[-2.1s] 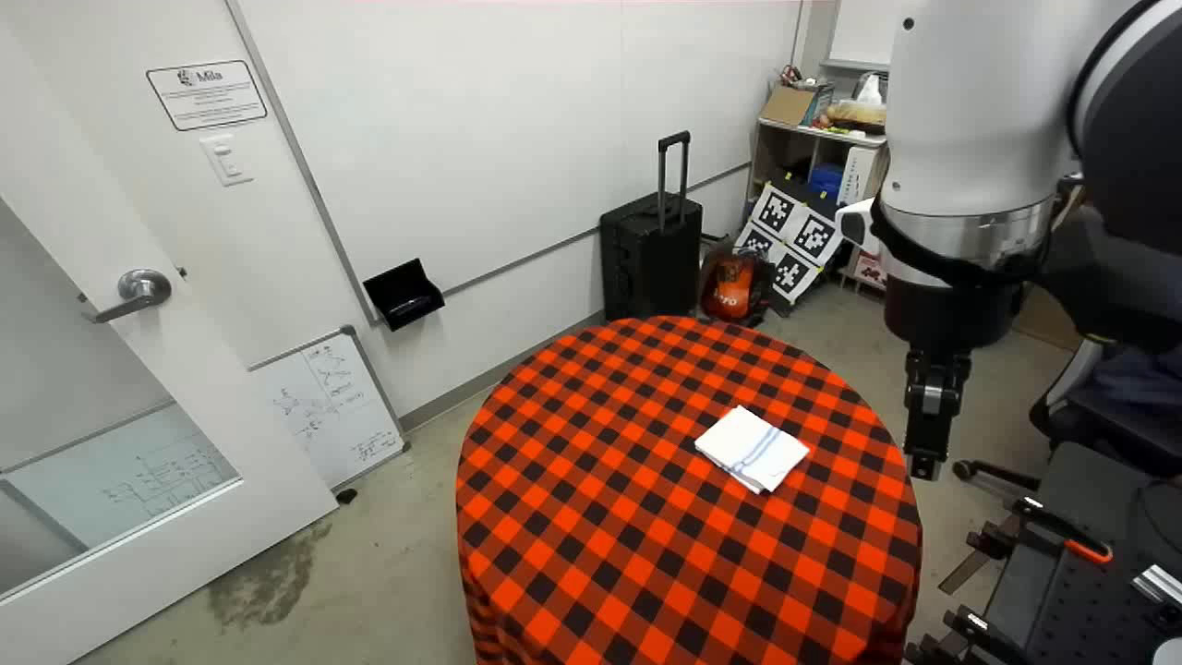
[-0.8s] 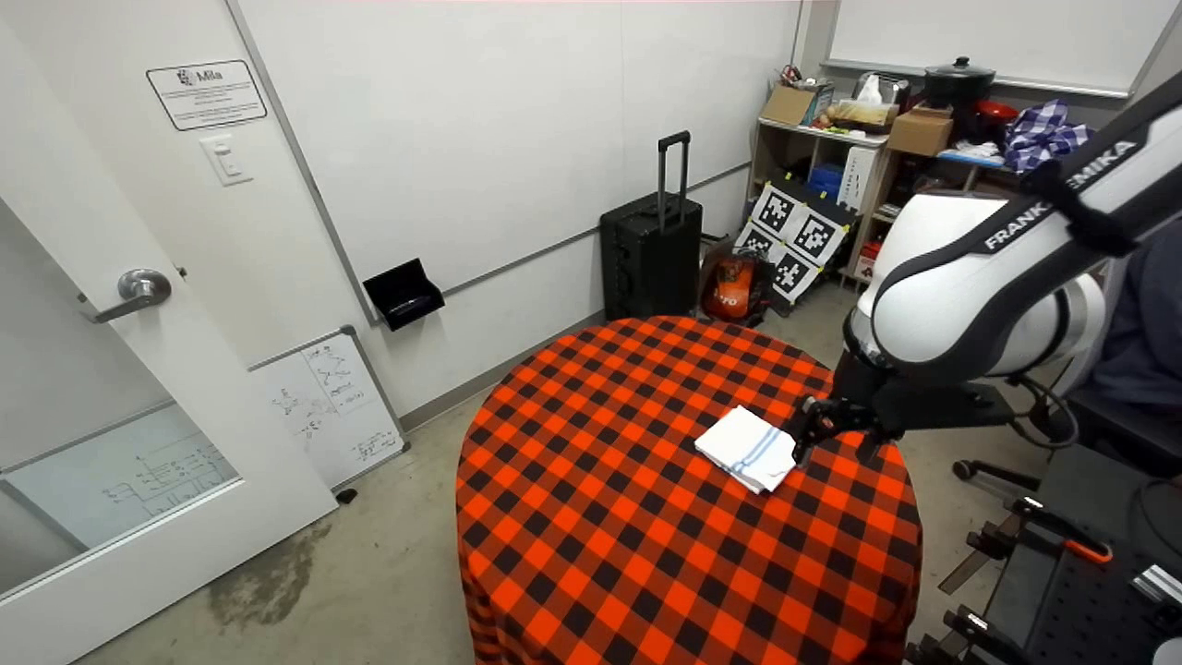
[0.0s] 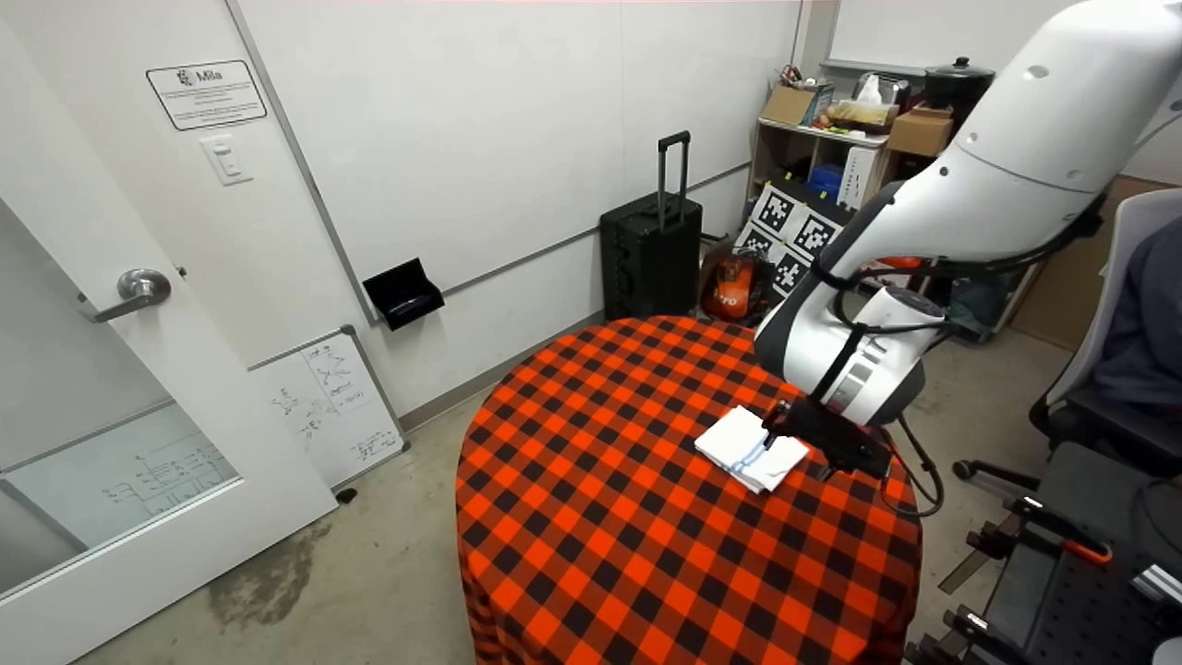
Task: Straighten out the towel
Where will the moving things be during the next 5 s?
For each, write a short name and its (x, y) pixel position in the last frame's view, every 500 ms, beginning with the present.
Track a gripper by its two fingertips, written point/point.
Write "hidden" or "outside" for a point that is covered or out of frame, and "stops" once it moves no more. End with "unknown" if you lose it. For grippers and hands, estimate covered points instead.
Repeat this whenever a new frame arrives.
gripper: (819, 476)/(770, 449) (807, 492)/(763, 466) (784, 492)/(765, 478) (768, 481)/(764, 478) (765, 488)/(753, 481) (761, 489)/(758, 487) (762, 490)/(757, 487) (767, 492)/(753, 484) (765, 491)/(756, 485) (769, 486)/(752, 475) (766, 478)/(755, 472)

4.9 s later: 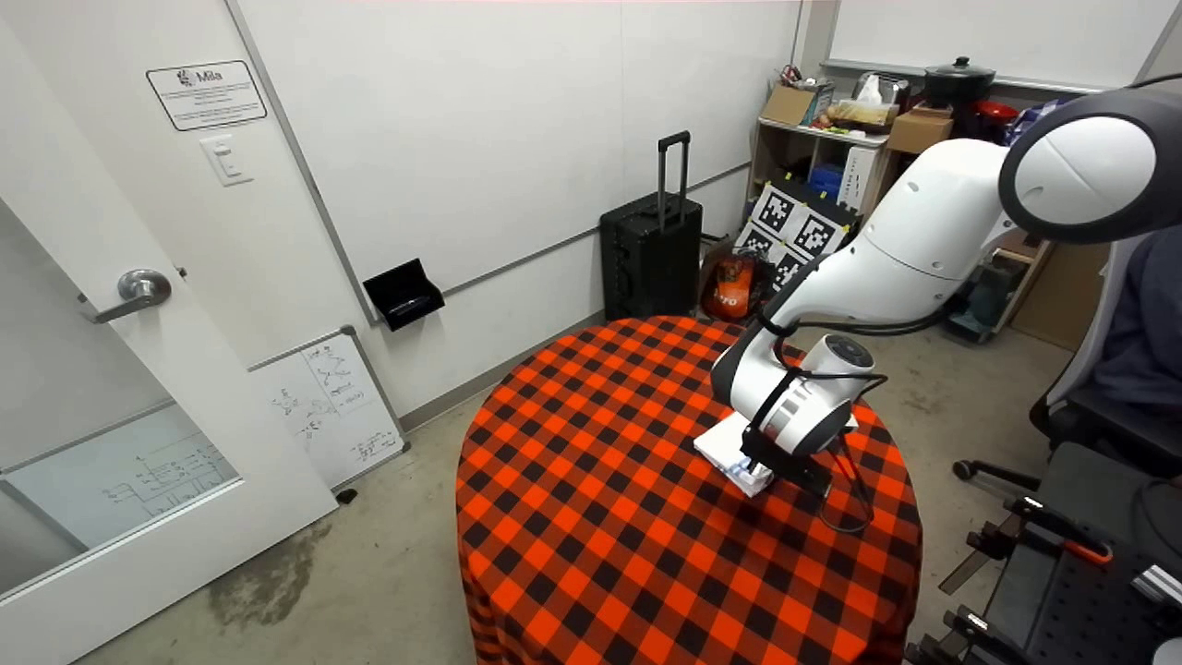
white towel with blue stripes: (752, 453) (752, 453) (766, 463) (760, 458) (749, 447) (741, 432) (733, 417) (717, 427) (700, 436) (676, 447) (646, 482)
gripper: (769, 480)/(752, 470) (766, 476)/(764, 474) (824, 514)/(820, 514) (845, 479)/(841, 479) (776, 407)/(772, 407) (752, 376)/(749, 376) (713, 357)/(710, 357) (665, 341)/(661, 341) (664, 352)/(661, 353) (604, 362)/(601, 364) (560, 387)/(557, 389)

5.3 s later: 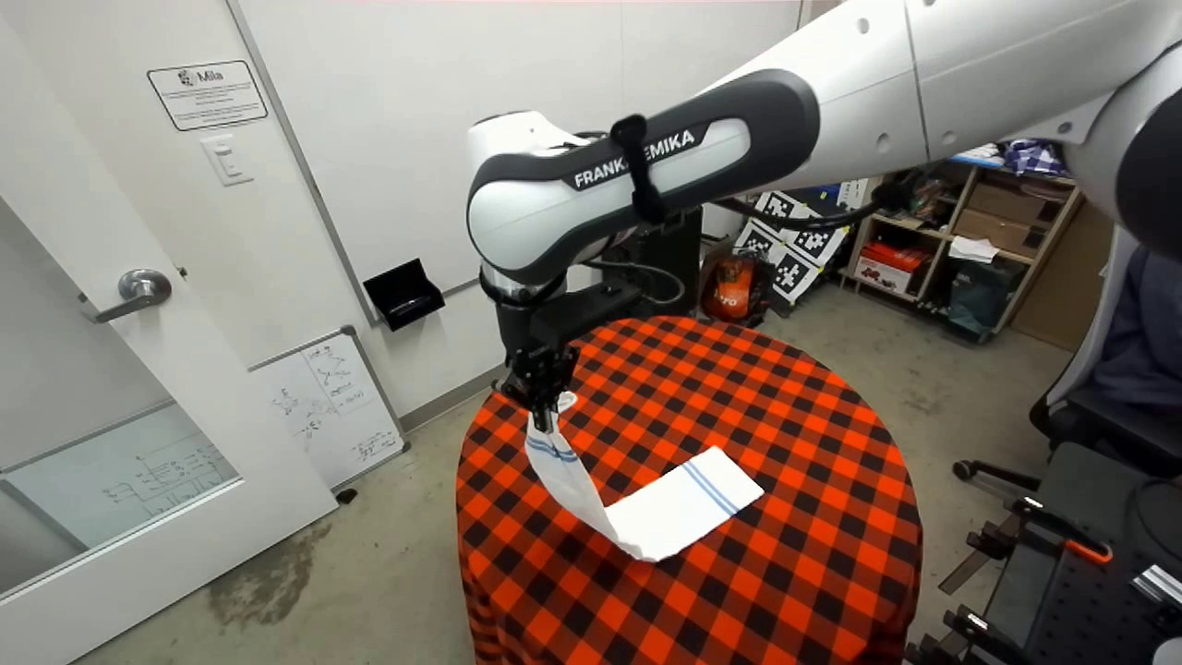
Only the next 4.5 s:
white towel with blue stripes: (630, 501) (624, 521) (610, 543) (599, 556) stops
gripper: (553, 425)/(550, 427) (516, 493)/(513, 496) (505, 537)/(478, 561) (507, 520)/(452, 566) (529, 491)/(477, 532) (562, 429)/(512, 461) (598, 406)/(547, 433) (694, 417)/(642, 448) (755, 439)/(707, 472) (801, 449)/(755, 487)

